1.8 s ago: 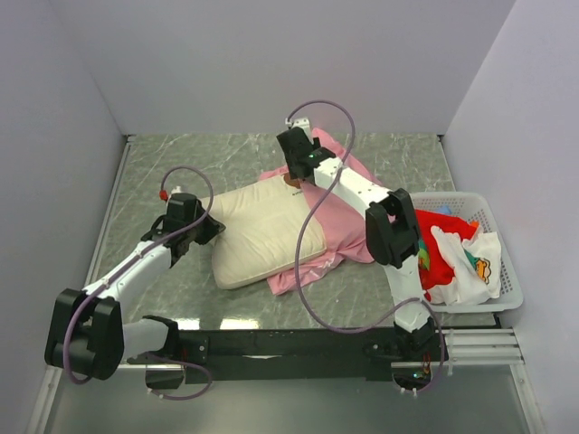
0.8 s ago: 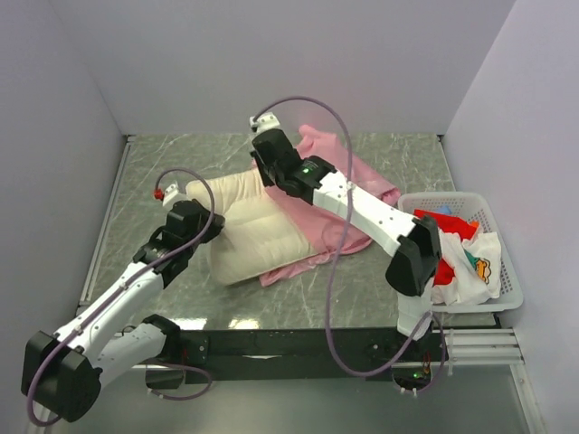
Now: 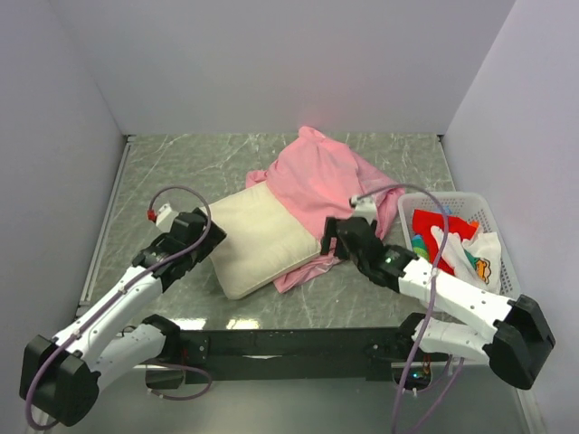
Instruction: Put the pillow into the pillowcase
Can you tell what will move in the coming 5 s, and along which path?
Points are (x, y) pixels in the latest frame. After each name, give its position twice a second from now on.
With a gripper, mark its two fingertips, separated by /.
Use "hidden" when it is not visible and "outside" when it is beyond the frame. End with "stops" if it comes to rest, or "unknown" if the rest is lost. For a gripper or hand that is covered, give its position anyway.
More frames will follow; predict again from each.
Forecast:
cream pillow: (288, 220) (288, 218) (282, 212) (274, 204) (264, 192) (264, 187) (267, 189) (271, 192) (270, 190) (271, 192) (292, 208)
pink pillowcase: (327, 199) (327, 199) (327, 195) (322, 189) (304, 179) (300, 174) (302, 176) (305, 179) (305, 176) (307, 175) (319, 183)
robot's left gripper: (200, 252)/(222, 231) (220, 265)/(235, 252) (225, 234)/(225, 234) (215, 214)/(235, 201) (183, 202)/(208, 181) (190, 196)/(210, 176) (204, 194)/(221, 174) (189, 189)/(210, 168) (178, 219)/(199, 198) (171, 206)/(193, 188) (207, 237)/(228, 223)
robot's right gripper: (323, 240)/(349, 241) (322, 255)/(340, 259) (289, 246)/(289, 246) (283, 131)/(283, 131) (245, 160)/(245, 160) (242, 149)/(242, 149) (253, 159)/(253, 159) (257, 165)/(258, 164) (250, 164)/(254, 162) (247, 163)/(253, 161) (254, 177)/(260, 175)

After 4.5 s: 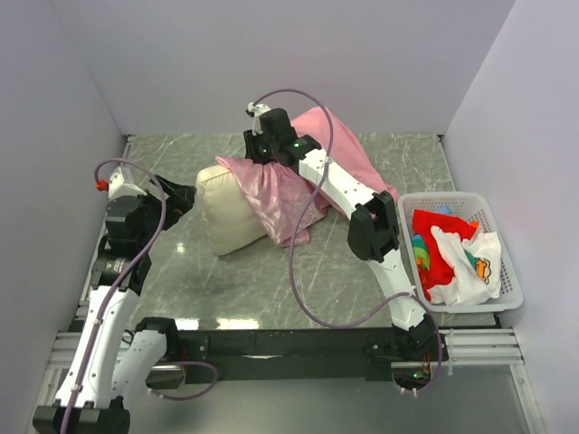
cream pillow: (271, 192) (295, 210) (318, 227) (312, 223) (295, 214) (291, 216) (289, 230) (285, 232) (277, 227) (274, 227) (280, 223)
pink pillowcase: (307, 175) (321, 184) (337, 198) (329, 200) (313, 195) (313, 200) (317, 224) (326, 234) (330, 236) (330, 238) (334, 230)
robot's left gripper: (173, 206)/(194, 188) (208, 237)/(228, 224) (234, 262)/(255, 248) (255, 266)/(270, 253) (220, 226)/(220, 226) (220, 226)/(220, 226) (216, 224)/(216, 224) (195, 234)/(214, 212) (204, 270)/(225, 251) (204, 252)/(223, 231) (210, 215)/(210, 215)
robot's right gripper: (247, 164)/(253, 161) (255, 182)/(262, 180) (256, 195)/(277, 188) (271, 150)/(301, 143) (296, 233)/(322, 219) (301, 235)/(306, 231) (218, 253)/(218, 253) (253, 224)/(253, 224) (238, 196)/(238, 196) (245, 198)/(245, 198) (249, 189)/(249, 189)

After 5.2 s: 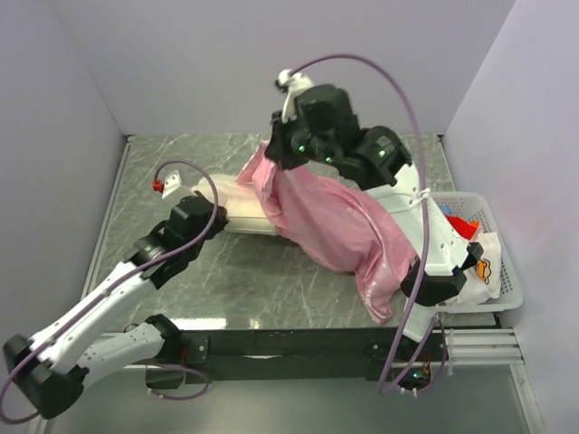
cream pillow: (286, 220) (283, 226) (281, 225) (278, 222) (255, 233) (260, 256) (262, 265) stops
pink pillowcase: (337, 223) (328, 241) (311, 235) (306, 229) (297, 232) (311, 253) (313, 265) (312, 264) (313, 263) (316, 267) (315, 267)
robot's left gripper: (223, 208)/(223, 208) (220, 195)/(220, 195) (208, 194)/(208, 194) (208, 192)/(208, 192) (178, 181)/(178, 181) (209, 208)/(209, 208) (186, 211)/(206, 188) (171, 260)/(189, 234) (182, 254)/(189, 243) (198, 238)/(198, 238) (197, 237)/(197, 237)
robot's right gripper: (265, 154)/(265, 154) (215, 188)/(216, 187) (253, 215)/(283, 200) (277, 274)/(303, 255) (292, 188)/(292, 188) (284, 190)/(302, 185) (249, 195)/(264, 191) (248, 233)/(258, 229) (250, 224)/(253, 223) (194, 218)/(194, 218) (265, 230)/(270, 229)

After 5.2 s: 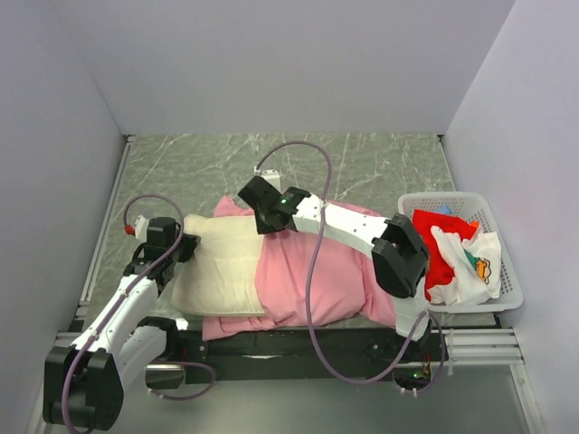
cream pillow: (266, 268) (265, 264) (262, 254) (265, 256) (266, 244) (267, 228) (268, 222) (270, 221) (270, 218) (270, 217) (275, 208)
pink pillowcase: (314, 268) (312, 264) (305, 253) (306, 256) (299, 239) (292, 217) (291, 205) (291, 204) (291, 203) (291, 203) (299, 197)
robot's left gripper: (197, 238)/(197, 238) (193, 236)/(193, 236) (191, 233)/(193, 228) (174, 256)/(186, 229) (187, 254)/(191, 245) (183, 256)/(198, 232) (199, 271)/(214, 249) (222, 265)/(225, 261) (222, 256)/(223, 255) (221, 253)/(222, 253) (228, 238)/(229, 238)
robot's right gripper: (264, 227)/(269, 226) (234, 198)/(234, 198) (204, 223)/(205, 222) (242, 220)/(269, 212) (296, 259)/(306, 257) (274, 210)/(288, 208) (278, 210)/(296, 205) (297, 250)/(313, 243) (298, 244)/(306, 240) (300, 245)/(305, 244) (268, 256)/(268, 256)

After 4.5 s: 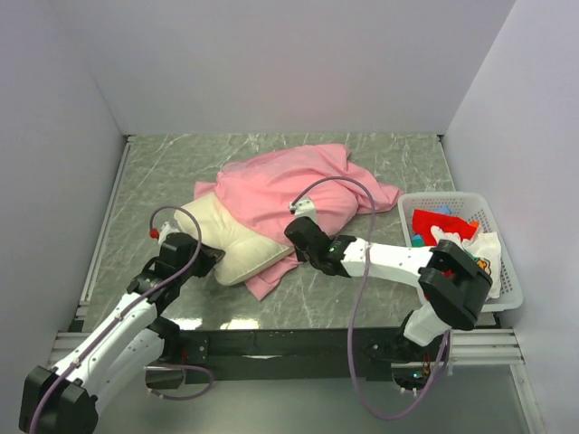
cream pillow: (270, 217) (275, 207) (281, 210) (287, 213) (287, 213) (290, 212) (293, 211) (299, 208) (302, 209) (303, 208) (304, 204)
pink pillowcase: (291, 203) (299, 196) (304, 199) (309, 202) (309, 203) (310, 204) stops
robot's left gripper: (221, 253)/(222, 252) (230, 238)/(231, 238) (240, 251)/(243, 248) (199, 238)/(211, 213) (207, 229)/(219, 208) (221, 215)/(221, 215) (226, 208)/(226, 208) (228, 209)/(234, 197) (204, 244)/(213, 225) (202, 258)/(211, 240) (209, 261)/(219, 245)
robot's right gripper: (301, 245)/(304, 244) (264, 260)/(264, 260) (272, 264)/(285, 257) (226, 186)/(238, 181) (225, 190)/(238, 184) (235, 189)/(235, 189) (205, 208)/(205, 208) (229, 199)/(229, 199) (234, 221)/(252, 210) (242, 264)/(264, 243) (259, 239)/(259, 239)

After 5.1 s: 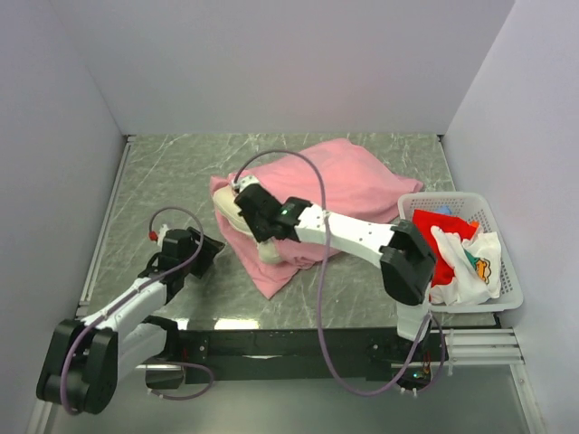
cream pillow: (304, 202) (306, 196) (306, 190) (304, 185) (290, 158) (282, 161) (281, 163) (281, 163) (282, 146) (288, 133) (298, 148)
pink pillowcase: (313, 205) (312, 201) (311, 196) (309, 189) (284, 154) (280, 160) (280, 163) (280, 163) (272, 136) (269, 117) (285, 135)
robot's left gripper: (212, 260)/(223, 244) (231, 240)/(243, 226) (221, 245)/(240, 225) (235, 208)/(235, 208) (206, 70)/(206, 70) (217, 76)/(217, 76) (217, 77)/(217, 77) (218, 78)/(218, 78) (213, 58)/(213, 58) (155, 6)/(155, 6) (228, 39)/(228, 39)
robot's right gripper: (260, 230)/(260, 230) (263, 216)/(263, 216) (265, 197)/(265, 197) (272, 182)/(272, 182) (275, 126)/(285, 126) (273, 115)/(286, 116) (254, 124)/(270, 124) (248, 125)/(263, 124) (279, 117)/(279, 117) (349, 42)/(349, 42) (372, 25)/(372, 25)

